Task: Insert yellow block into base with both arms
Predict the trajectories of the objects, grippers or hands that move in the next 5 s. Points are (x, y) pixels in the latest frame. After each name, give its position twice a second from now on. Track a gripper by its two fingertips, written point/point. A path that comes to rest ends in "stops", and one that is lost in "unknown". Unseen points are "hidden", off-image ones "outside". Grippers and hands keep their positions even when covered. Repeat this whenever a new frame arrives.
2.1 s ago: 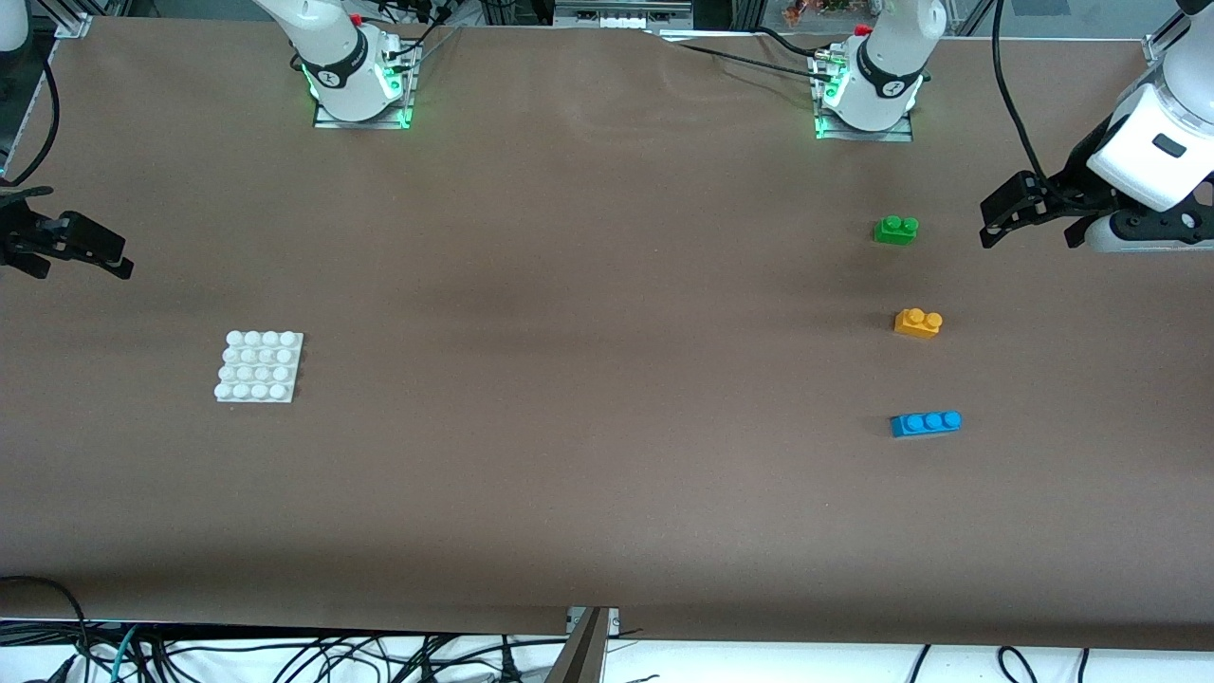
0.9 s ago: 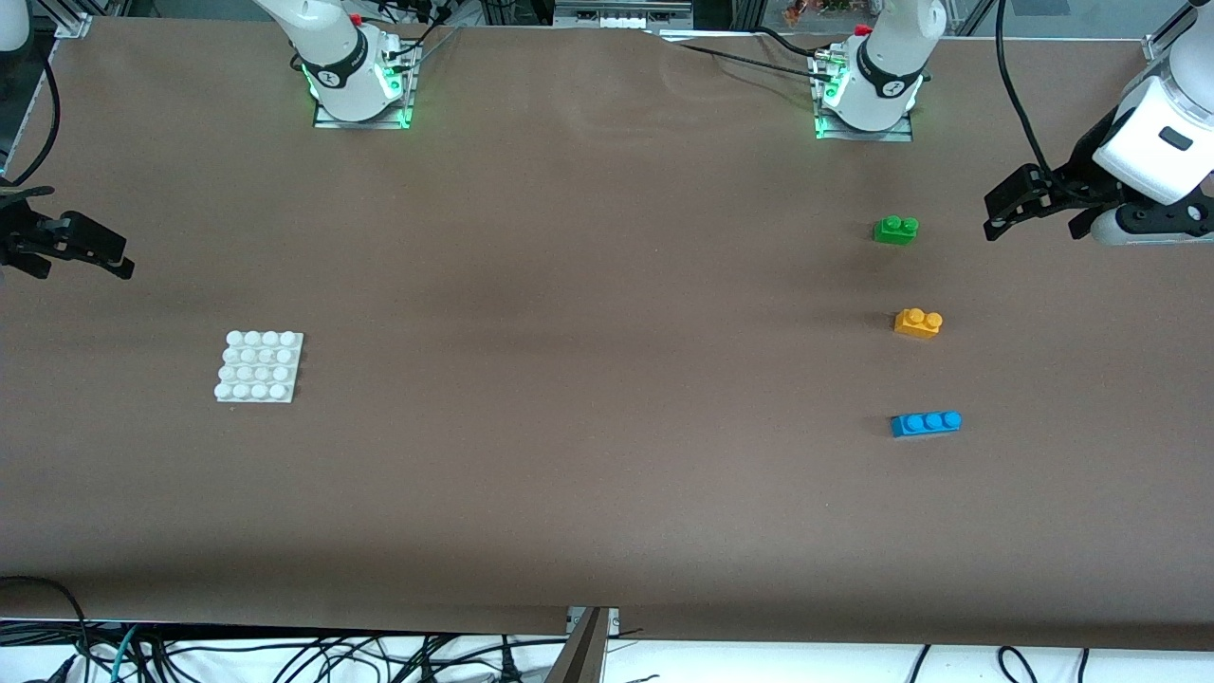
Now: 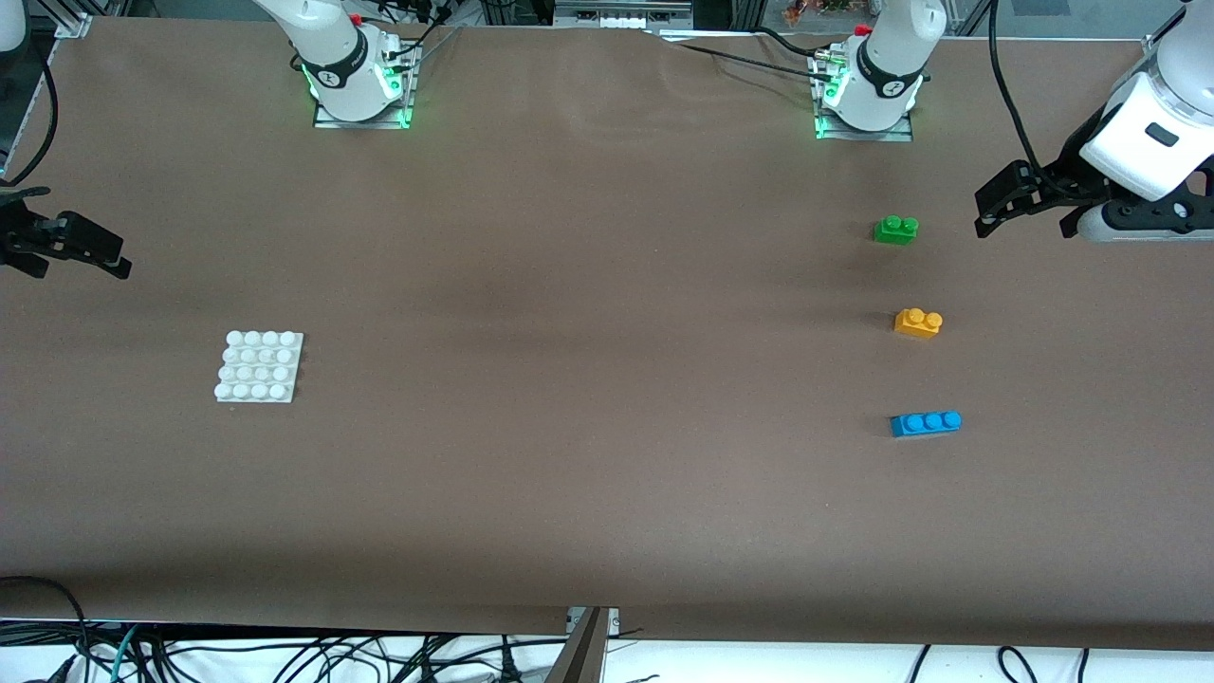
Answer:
robot's right gripper: (47, 270)/(123, 271) (46, 270)/(122, 271) (46, 270)/(122, 271) (46, 270)/(122, 271) (46, 270)/(122, 271) (57, 281)/(131, 283) (102, 317)/(166, 321) (156, 349)/(211, 355) (191, 355)/(242, 361) (204, 358)/(254, 363) (213, 360)/(263, 364)

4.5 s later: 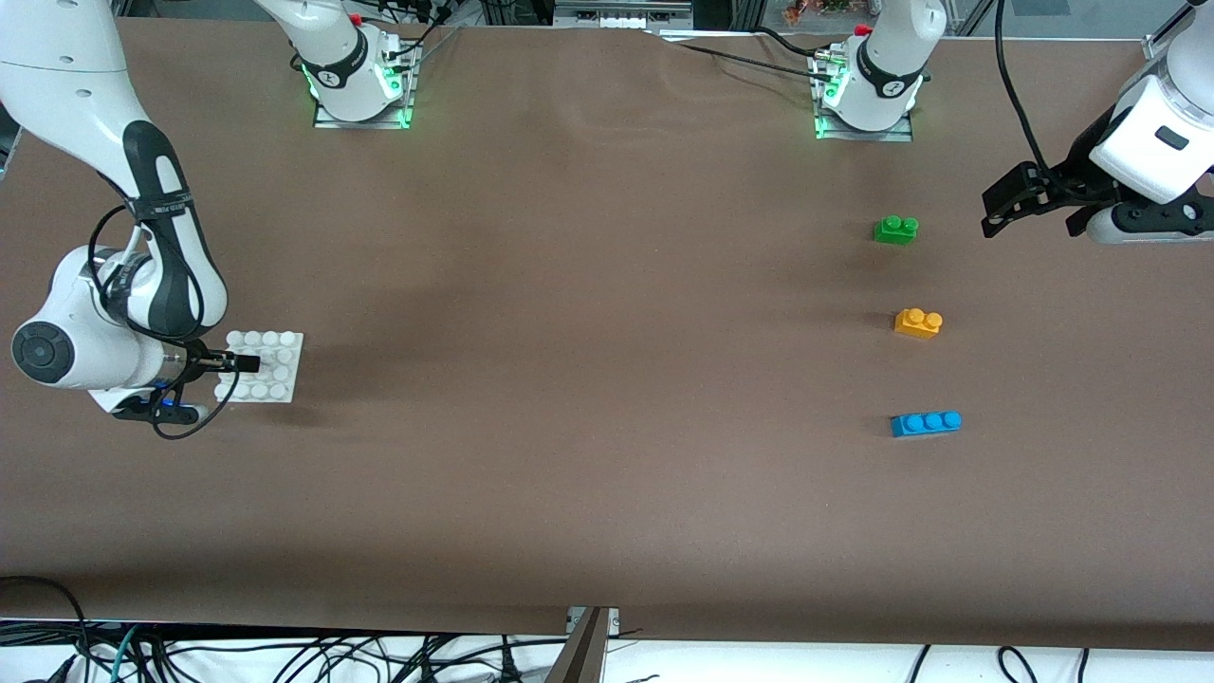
white studded base plate: (260, 366) (260, 366) (260, 366) (262, 367) (282, 374) (325, 383) (374, 385) (427, 381) (469, 374) (508, 368) (547, 362)
robot's right gripper: (204, 358)/(254, 363) (214, 360)/(263, 364) (221, 361)/(269, 364) (223, 361)/(271, 365) (246, 372)/(296, 373) (288, 380)/(337, 381) (340, 385)/(389, 384) (397, 382)/(446, 381) (442, 373)/(490, 373) (481, 366)/(528, 367) (521, 361)/(569, 363)

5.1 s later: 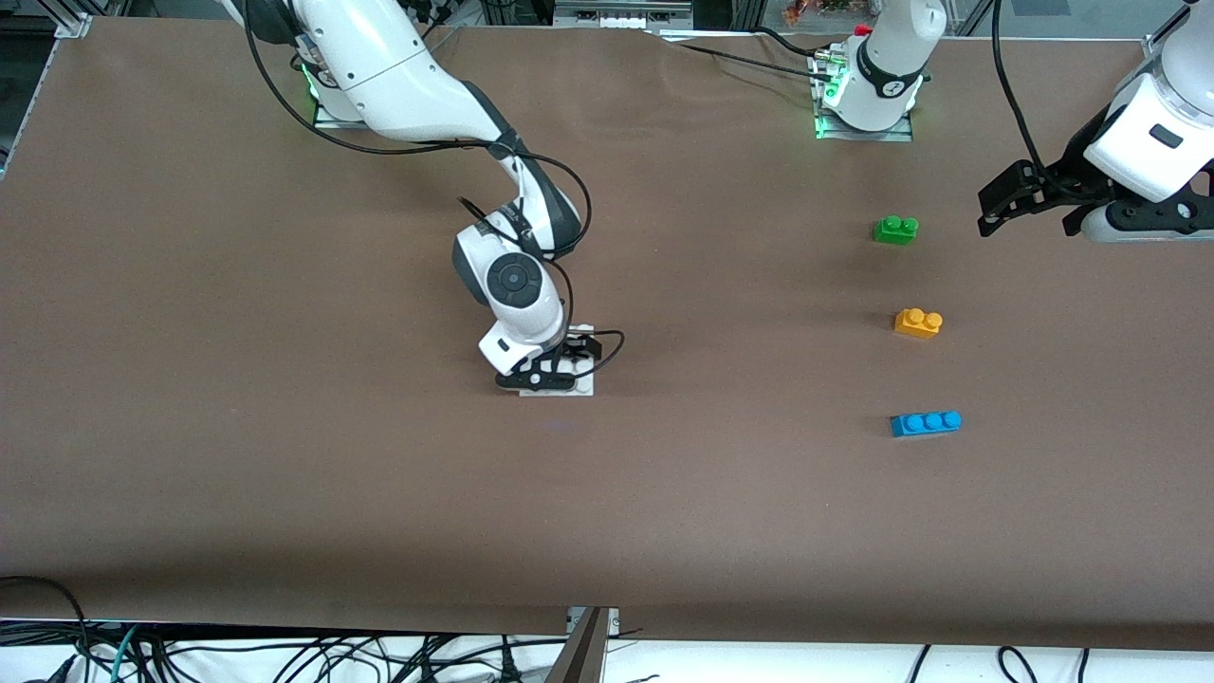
white studded base plate: (556, 360) (579, 351) (592, 346) (592, 347) (600, 356) stops
robot's left gripper: (983, 229)/(1061, 227) (983, 228)/(1061, 227) (983, 228)/(1061, 227) (985, 226)/(1063, 224) (989, 227)/(1067, 225) (977, 235)/(1053, 233) (968, 244)/(1043, 242) (971, 245)/(1046, 243) (977, 246)/(1052, 243) (1017, 249)/(1091, 244) (1012, 252)/(1085, 246)
robot's right gripper: (529, 359)/(576, 361) (561, 346)/(609, 346) (564, 345)/(612, 346) (566, 345)/(613, 349) (571, 352)/(619, 356) (569, 359)/(618, 363) (509, 387)/(565, 386) (366, 431)/(429, 430) (256, 414)/(323, 413) (61, 369)/(145, 359) (8, 314)/(93, 308)

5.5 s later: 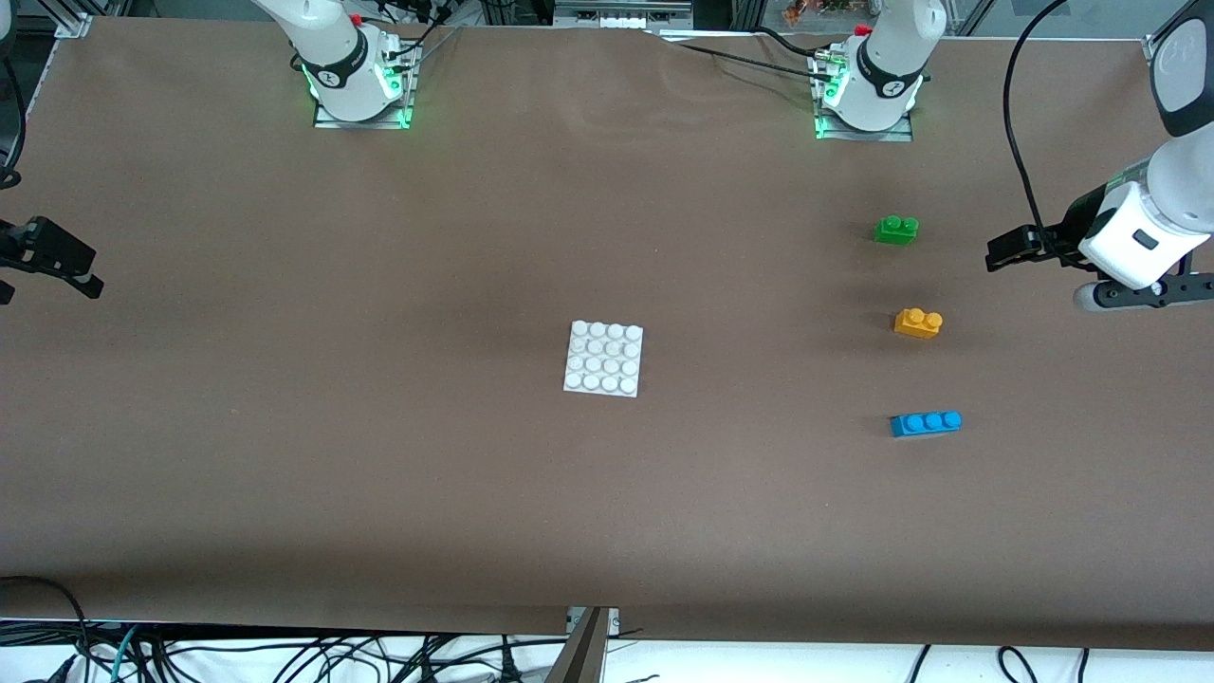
robot's left gripper: (990, 263)/(1058, 258) (969, 282)/(1031, 276) (937, 287)/(993, 283) (932, 303)/(984, 304) (910, 312)/(960, 317) (898, 320)/(945, 330) (901, 323)/(936, 331) (902, 323)/(935, 331) (910, 321)/(945, 328) (848, 320)/(884, 325) (713, 311)/(750, 309)

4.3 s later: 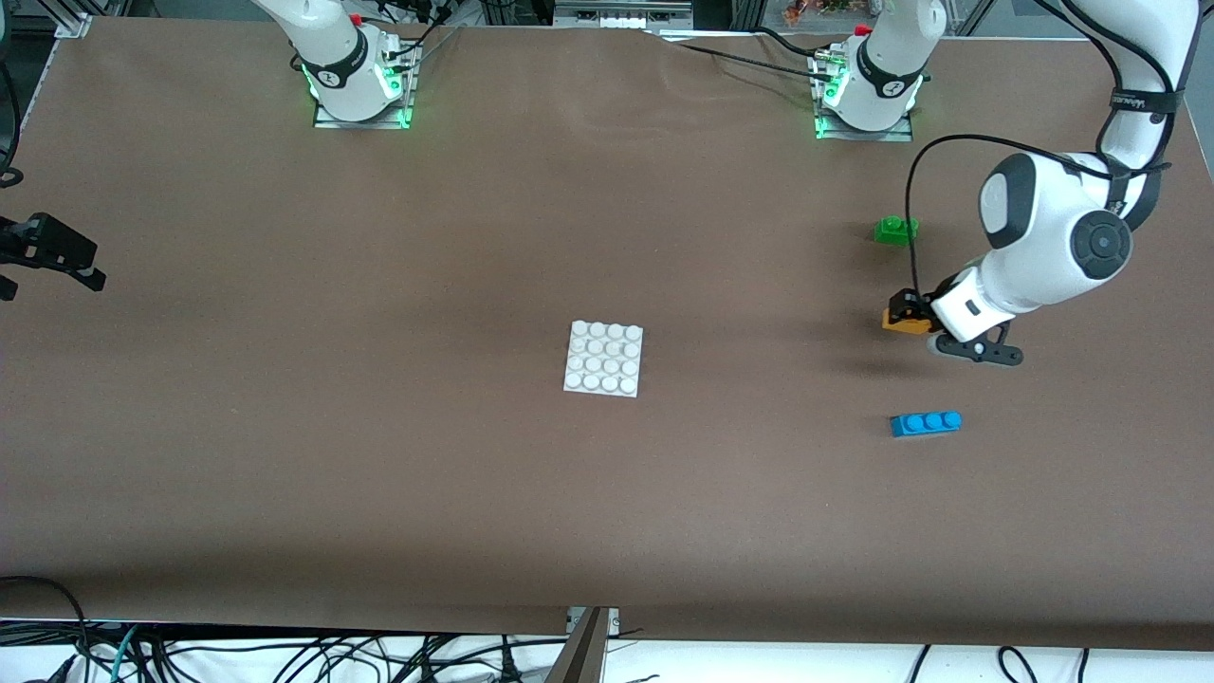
yellow block: (907, 319) hidden hidden hidden hidden hidden hidden (605, 341) stops
robot's left gripper: (892, 319)/(928, 325) (783, 317)/(820, 318) (652, 314)/(689, 312) (608, 345)/(645, 340) (589, 336)/(625, 333) (588, 341)/(624, 338) (585, 346)/(621, 345) (585, 344)/(620, 345) (585, 343)/(620, 345) (576, 346)/(626, 347) (587, 343)/(642, 341)

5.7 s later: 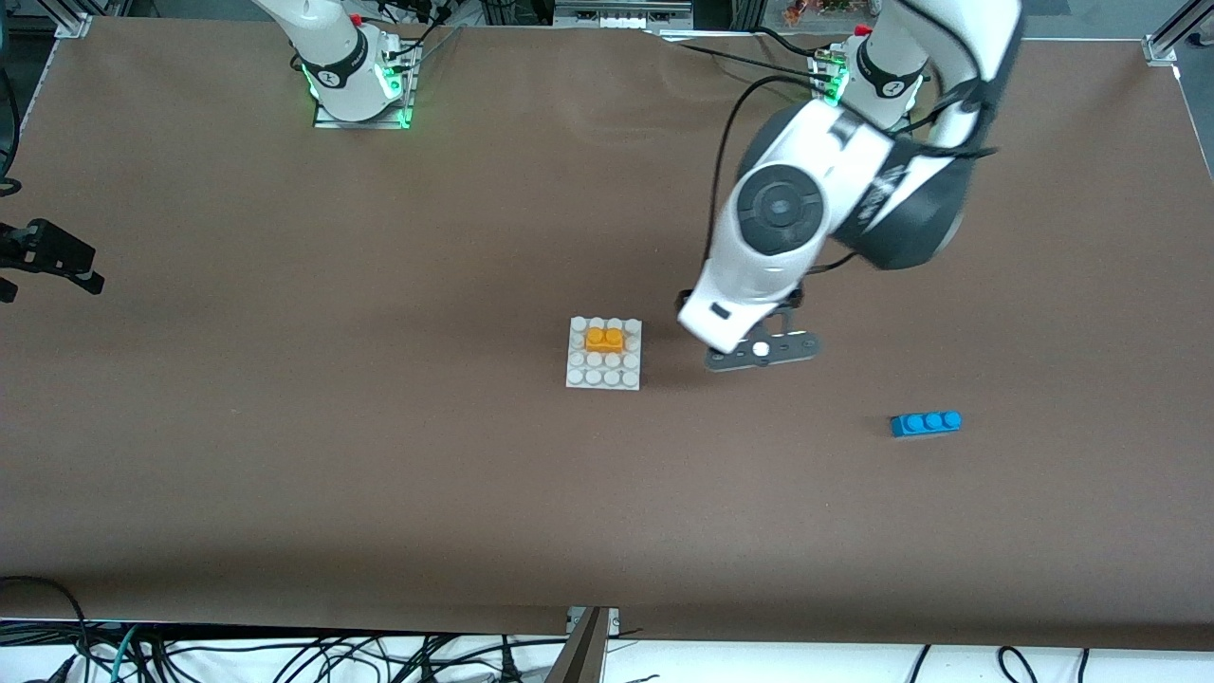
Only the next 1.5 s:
robot's left gripper: (700, 318)/(764, 309) (853, 302)/(924, 296) (957, 279)/(1025, 272) (956, 262)/(1025, 255)

